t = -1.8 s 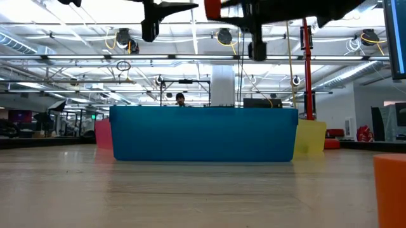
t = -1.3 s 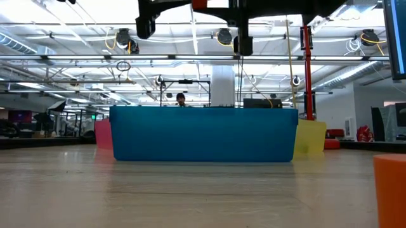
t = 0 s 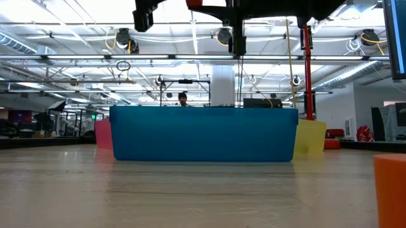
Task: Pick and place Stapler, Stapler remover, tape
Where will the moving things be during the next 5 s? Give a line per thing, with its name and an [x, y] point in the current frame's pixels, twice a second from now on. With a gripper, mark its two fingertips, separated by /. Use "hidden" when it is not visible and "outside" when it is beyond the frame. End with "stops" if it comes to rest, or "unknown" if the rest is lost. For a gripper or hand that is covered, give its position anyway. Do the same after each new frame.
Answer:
red tape roll: [194, 1] [193, 3] [186, 5] [182, 45] [178, 85] hidden hidden hidden hidden hidden hidden
robot's left gripper: outside outside outside [154, 45]/[155, 43] [173, 92]/[175, 91] [183, 118]/[184, 118] [177, 135]/[178, 135] [176, 140]/[179, 140] [173, 135]/[184, 133] [192, 66]/[200, 56] [186, 20]/[195, 0]
robot's right gripper: [190, 1]/[191, 5] [191, 8]/[191, 12] [191, 3]/[192, 16] [201, 1]/[202, 27] outside outside outside outside outside outside outside

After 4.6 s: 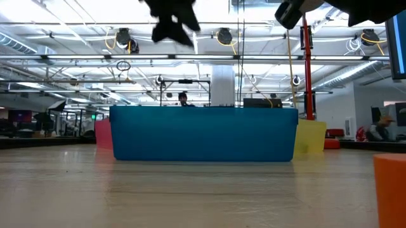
orange tape roll: [393, 193] [393, 193] [393, 193] [393, 193] [393, 193] [393, 193] [393, 193] [393, 193] [392, 193] [388, 176] [318, 91]
robot's left gripper: [194, 49]/[200, 36] [179, 25]/[186, 6] [126, 22]/outside [83, 28]/[67, 0] [74, 34]/[54, 7] [73, 40]/[53, 14] [75, 46]/[57, 23] [74, 50]/[57, 28] [73, 51]/[56, 29] [74, 51]/[56, 29] [84, 24]/outside
robot's right gripper: outside outside outside outside outside outside outside outside outside outside [334, 102]/[339, 108]

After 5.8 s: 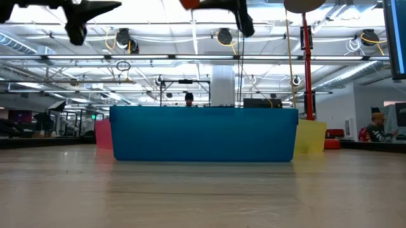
orange tape roll: [189, 1] [184, 5] [185, 3] [185, 3] [155, 46] [153, 84] hidden hidden hidden hidden hidden
robot's left gripper: outside outside outside outside [168, 34]/[169, 29] [165, 79]/[166, 77] [171, 114]/[173, 114] [170, 129]/[172, 128] [167, 137]/[170, 136] [166, 138]/[172, 138] [157, 122]/[167, 120]
robot's right gripper: outside/[194, 3] [189, 10]/[190, 13] [187, 3]/[188, 7] [188, 7]/[189, 10] [203, 10]/[205, 29] [209, 7]/[210, 28] stops

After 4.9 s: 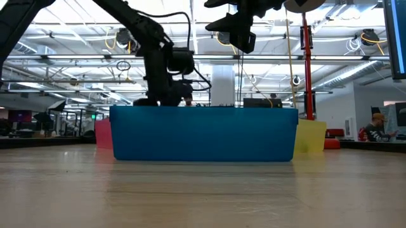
purple staple remover: hidden hidden hidden hidden hidden hidden hidden hidden hidden [62, 50] [177, 53]
robot's left gripper: [161, 130]/[171, 128] [128, 85]/[134, 81] [56, 89]/[65, 82] outside outside outside outside outside outside [83, 56]/[88, 51] [183, 66]/[186, 62]
robot's right gripper: [209, 6]/[210, 27] [216, 9]/[215, 28] [271, 13]/[265, 33] outside/[300, 18] [314, 14]/[303, 33] [313, 15]/[303, 34] [314, 15]/[303, 34] [311, 17]/[301, 35] stops

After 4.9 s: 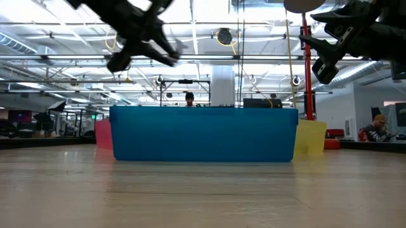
robot's left gripper: [172, 62]/[175, 58] [195, 99]/[198, 97] [176, 124]/[180, 124] [179, 138]/[183, 138] [176, 135]/[189, 131] [181, 87]/[194, 79] [162, 64]/[170, 47] [116, 51]/[117, 28] [99, 51]/[96, 25] [98, 56]/[95, 31] [98, 56]/[95, 32]
robot's right gripper: [309, 19]/[300, 37] [309, 21]/[300, 39] [309, 23]/[300, 41] [309, 23]/[300, 41] [309, 22]/[300, 40] [317, 12]/[306, 32] [338, 23]/[326, 45] [349, 46]/[343, 66] [396, 81]/[405, 94] outside outside

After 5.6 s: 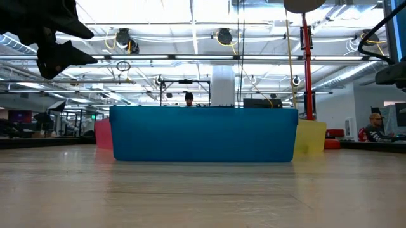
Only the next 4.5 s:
gray-blue staple remover: hidden hidden hidden hidden [382, 117] [281, 28] [236, 29] [228, 53] [226, 78] [224, 103]
robot's left gripper: [97, 59]/[94, 35] [96, 59]/[92, 34] [96, 59]/[92, 34] [96, 58]/[92, 33] [96, 58]/[92, 33] [96, 59]/[92, 34] [96, 59]/[92, 34] [96, 59]/[92, 34] [103, 49]/[97, 27] [99, 53]/[89, 31]
robot's right gripper: outside outside outside outside [383, 125]/[387, 127] [268, 28]/[269, 31] [226, 25]/[227, 30] [230, 86]/[232, 88] [227, 116]/[229, 118] [227, 117]/[229, 118]

